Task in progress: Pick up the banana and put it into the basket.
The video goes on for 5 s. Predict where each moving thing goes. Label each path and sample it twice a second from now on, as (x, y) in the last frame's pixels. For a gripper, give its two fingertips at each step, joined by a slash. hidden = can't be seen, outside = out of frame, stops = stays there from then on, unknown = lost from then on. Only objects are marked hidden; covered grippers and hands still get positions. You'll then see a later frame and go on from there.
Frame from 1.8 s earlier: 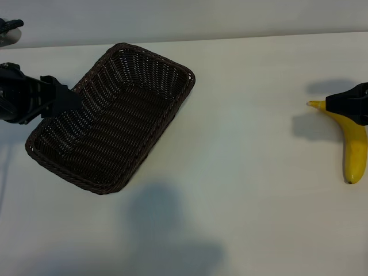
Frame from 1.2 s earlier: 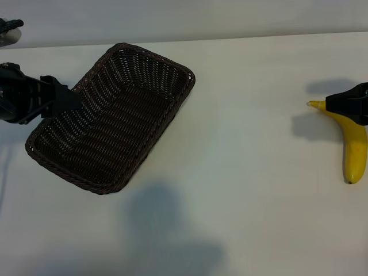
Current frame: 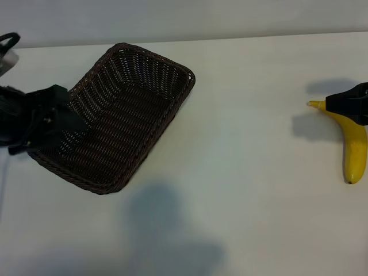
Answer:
dark brown wicker basket: (112, 118) (112, 118) (112, 118) (112, 118) (114, 117) (121, 114) (138, 110) (163, 116) (178, 128) (181, 131) (182, 132)
left gripper: (84, 129)/(86, 125) (71, 152)/(81, 139) (58, 175)/(75, 153) (62, 186)/(82, 160) (79, 182)/(93, 163) (80, 172)/(87, 164) (80, 156)/(88, 150) (90, 140)/(99, 138) (108, 139)/(116, 141) (114, 141)/(124, 142) (111, 139)/(130, 138)

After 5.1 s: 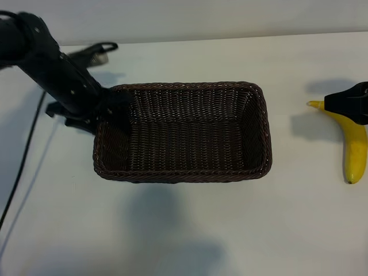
left gripper: (101, 136)/(130, 133) (61, 104)/(93, 105) (0, 93)/(30, 96) outside outside outside outside outside outside outside outside
right gripper: (325, 101)/(325, 105) (325, 101)/(325, 105) (325, 101)/(325, 105) (325, 101)/(325, 105) (325, 101)/(325, 105) (325, 101)/(325, 105) (325, 101)/(325, 105) (327, 88)/(327, 92) (335, 87)/(351, 93) (346, 108)/(367, 114) (351, 130)/(367, 134)

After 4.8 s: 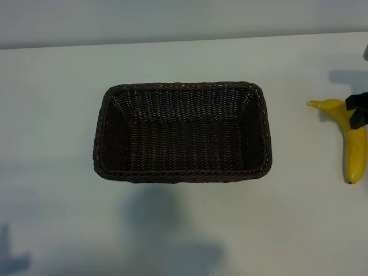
yellow banana: (351, 135) (353, 134) (356, 131) (357, 89) (285, 82) (212, 92) (190, 122) (189, 136) (190, 140) stops
right gripper: (351, 128)/(367, 132) (349, 135)/(367, 137) (348, 139)/(367, 138) (350, 101)/(367, 97) (282, 97)/(294, 87) (213, 111)/(219, 95) (192, 142)/(196, 121) (196, 129)/(203, 111) (213, 72)/(226, 73) outside outside

